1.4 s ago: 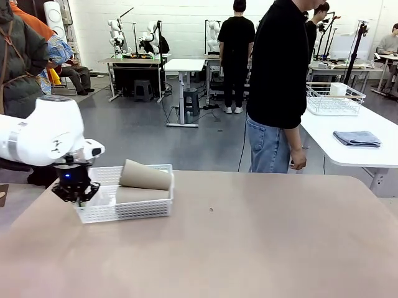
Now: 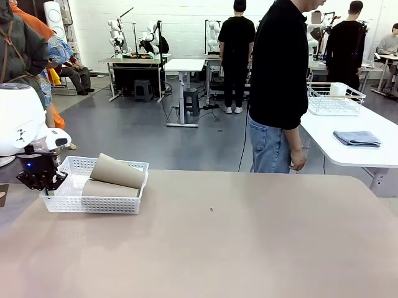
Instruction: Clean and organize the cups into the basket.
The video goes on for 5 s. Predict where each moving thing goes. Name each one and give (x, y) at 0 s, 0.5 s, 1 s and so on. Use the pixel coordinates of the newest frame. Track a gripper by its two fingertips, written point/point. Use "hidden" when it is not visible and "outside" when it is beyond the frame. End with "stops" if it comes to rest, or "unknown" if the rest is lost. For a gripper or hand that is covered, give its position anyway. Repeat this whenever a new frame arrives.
robot's left gripper: (50, 197)/(48, 197) (55, 200)/(46, 199) (61, 197)/(40, 195) (61, 197)/(38, 195) (49, 182)/(17, 184) (10, 188)/outside (9, 193)/outside (1, 184)/outside outside outside outside

